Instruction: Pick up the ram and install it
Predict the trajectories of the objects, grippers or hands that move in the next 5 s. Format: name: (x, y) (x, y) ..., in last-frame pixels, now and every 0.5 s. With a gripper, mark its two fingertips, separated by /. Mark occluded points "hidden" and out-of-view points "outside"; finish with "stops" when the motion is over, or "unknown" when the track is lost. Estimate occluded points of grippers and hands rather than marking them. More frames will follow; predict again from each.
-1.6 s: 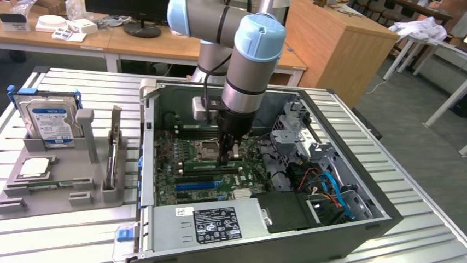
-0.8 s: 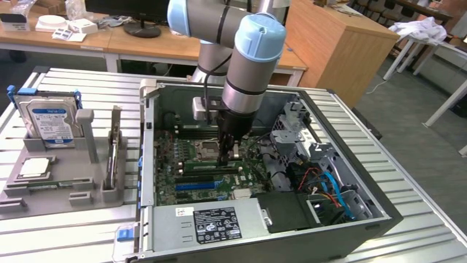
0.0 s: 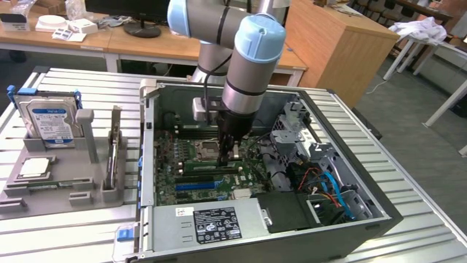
gripper: (221, 165)/(221, 166) (221, 165)/(221, 166) (221, 166)/(221, 167) (221, 167)/(221, 167) (221, 166)/(221, 167) (220, 165)/(221, 169) (220, 163)/(222, 170) (220, 163)/(222, 170) (221, 159)/(223, 166) (223, 153)/(225, 160) (224, 148)/(226, 155)

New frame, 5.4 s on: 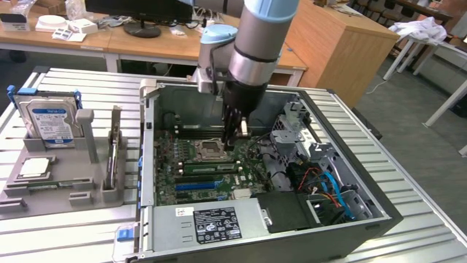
gripper: (226, 143)/(228, 150) (228, 135)/(230, 142) (230, 127)/(232, 134) (232, 122)/(234, 129) (232, 122)/(234, 129) (232, 122)/(234, 129) (232, 122)/(234, 128) (233, 125)/(233, 125) stops

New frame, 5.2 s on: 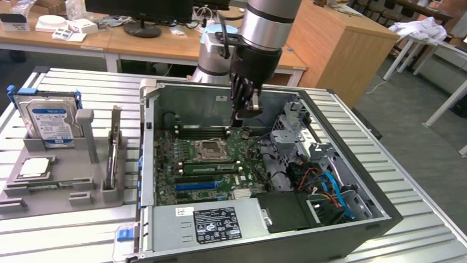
gripper: (235, 125)/(235, 125) (239, 125)/(239, 125) (245, 125)/(245, 125) (250, 125)/(250, 125) (252, 125)/(252, 126) (252, 126)/(252, 126) (251, 128)/(251, 128) (250, 131)/(250, 131) (249, 133)/(249, 134) (248, 136)/(248, 136) (248, 138)/(248, 138)

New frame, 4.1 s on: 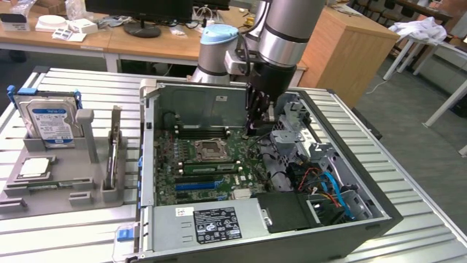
gripper: (249, 134)/(249, 134) (248, 137)/(248, 137) (247, 139)/(248, 139) (247, 141)/(247, 141) (246, 142)/(246, 143) (246, 144)/(246, 144) (245, 145)/(245, 146) (245, 147)/(245, 147) stops

